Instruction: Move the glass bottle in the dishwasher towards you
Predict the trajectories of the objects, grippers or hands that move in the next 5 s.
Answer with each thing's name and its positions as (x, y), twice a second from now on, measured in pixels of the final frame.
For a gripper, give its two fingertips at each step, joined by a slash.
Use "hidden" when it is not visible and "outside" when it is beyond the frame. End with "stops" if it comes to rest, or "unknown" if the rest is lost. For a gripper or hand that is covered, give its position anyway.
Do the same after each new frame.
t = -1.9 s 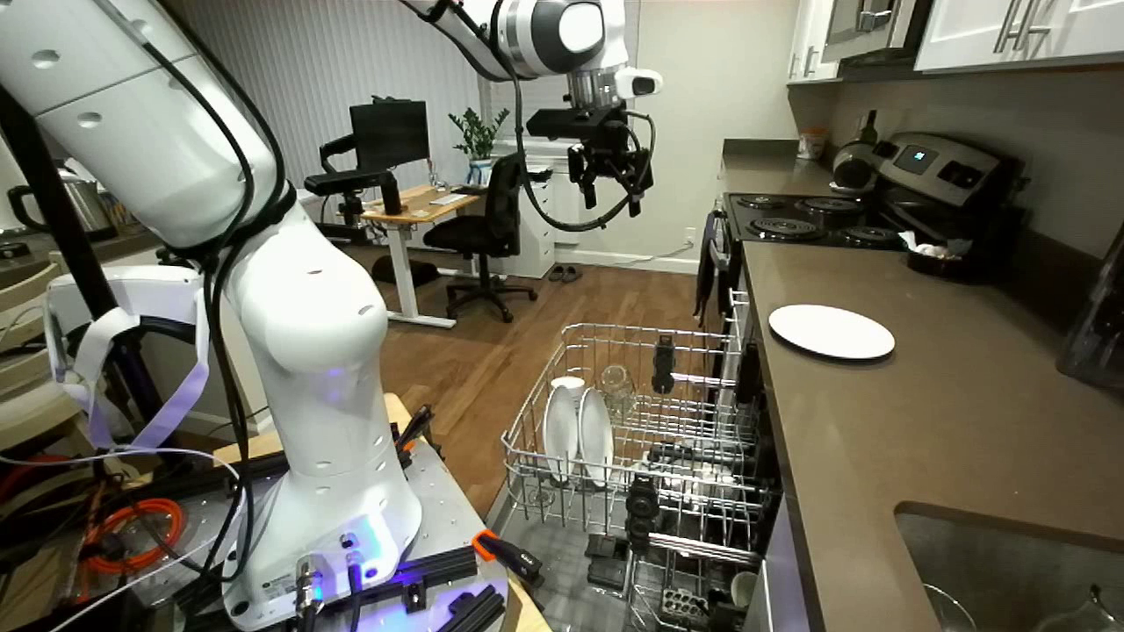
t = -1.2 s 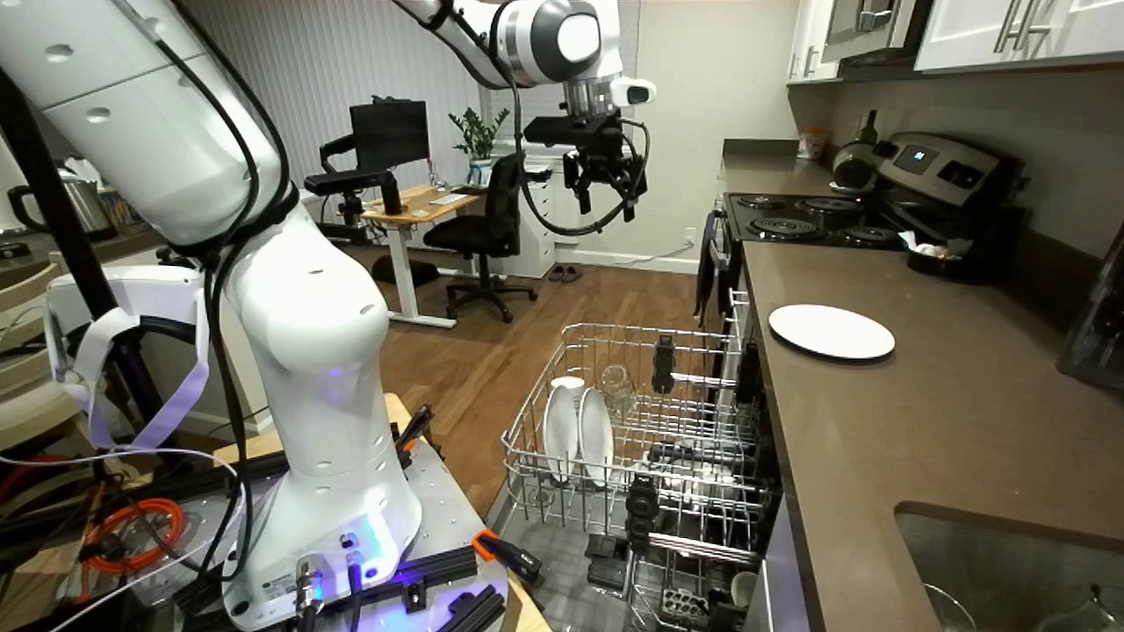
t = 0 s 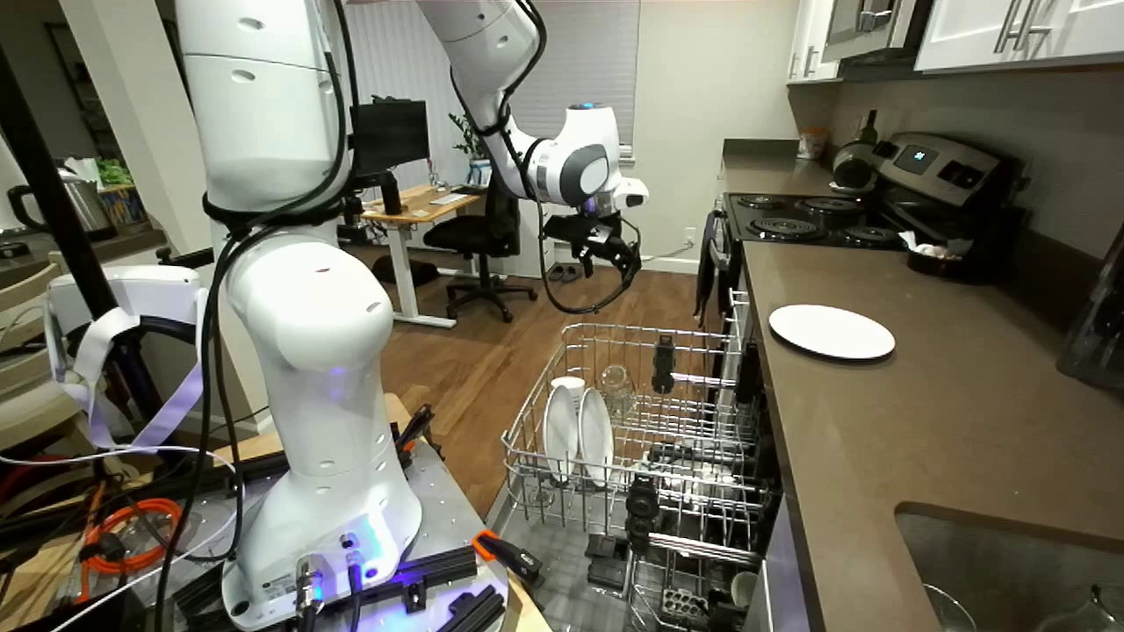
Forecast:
clear glass bottle: (616, 393) (616, 393) (616, 393) (616, 393) (616, 393) (616, 393) (616, 393) (616, 393) (618, 389) (621, 375) (624, 357)
gripper: (625, 288)/(591, 278) (626, 310)/(593, 299) (623, 327)/(590, 314) (626, 351)/(595, 337) (635, 368)/(604, 353) (633, 384)/(603, 367) (630, 391)/(602, 376) (631, 390)/(604, 378) (632, 387)/(605, 375) (637, 375)/(608, 363) (641, 357)/(610, 348)

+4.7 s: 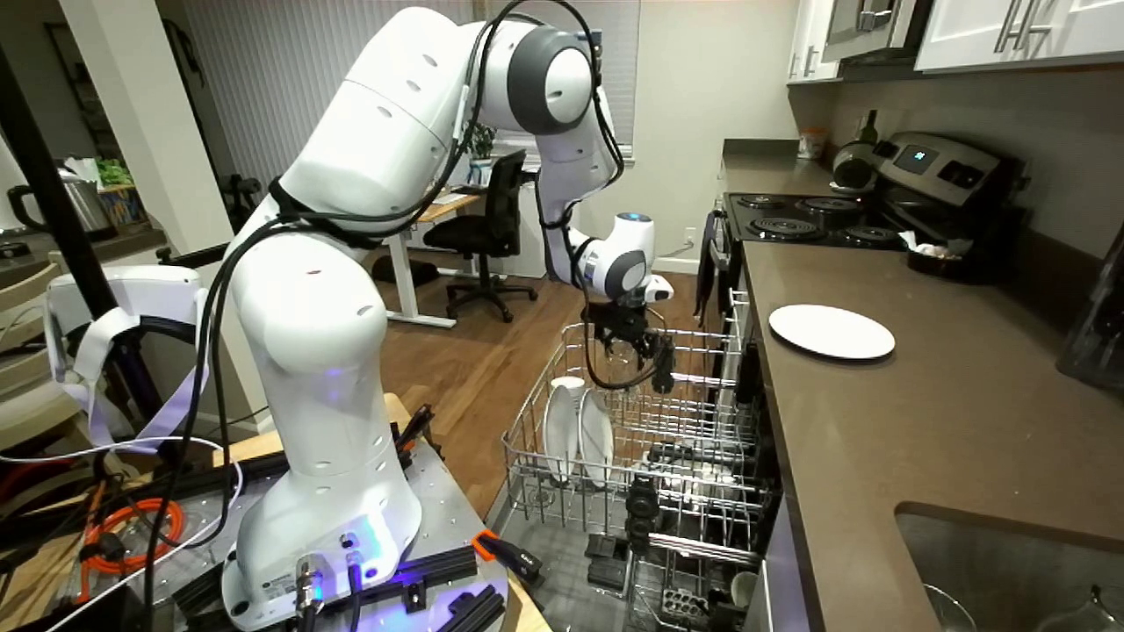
clear glass bottle: (622, 369) (626, 352) (634, 337) (649, 336) (667, 346) (669, 373) (666, 400) (670, 405) (667, 410) (668, 417) (669, 430)
gripper: (638, 369)/(609, 358) (642, 351)/(611, 342) (651, 333)/(618, 327) (666, 332)/(633, 325) (685, 345)/(653, 335) (699, 367)/(668, 354) (687, 400)/(660, 380) (683, 413)/(660, 390) (678, 417)/(656, 393) (681, 422)/(659, 398) (680, 440)/(658, 415)

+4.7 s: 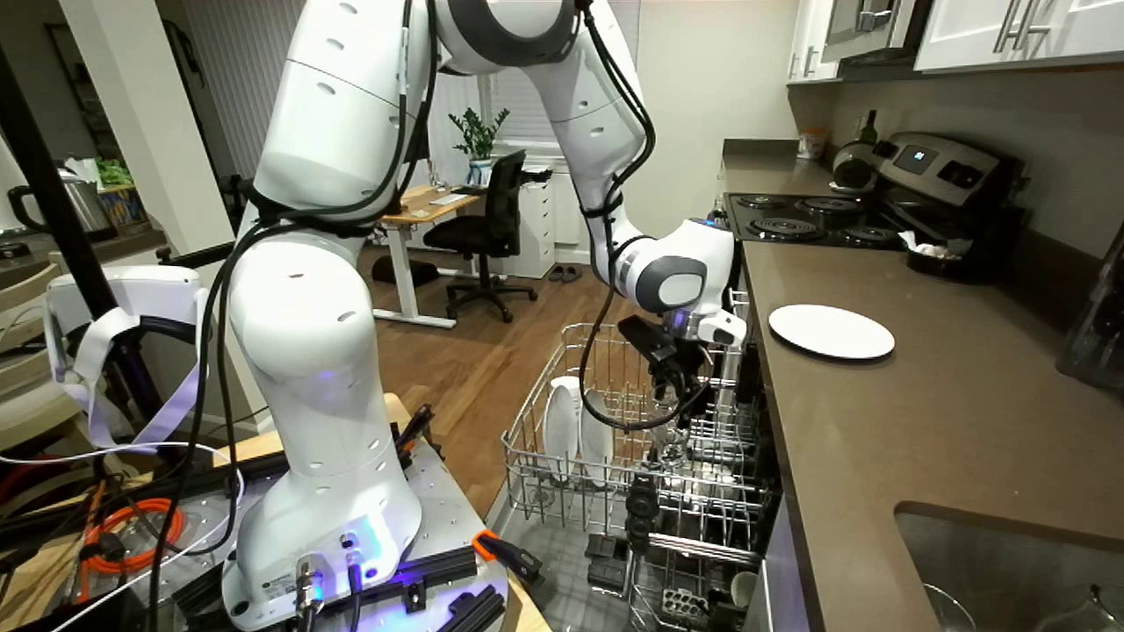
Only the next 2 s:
clear glass bottle: (669, 420) (669, 436) (670, 449) stops
gripper: (681, 428)/(659, 403) (680, 446)/(658, 421) (682, 460)/(661, 435) (686, 452)/(661, 425) (677, 420)/(650, 396)

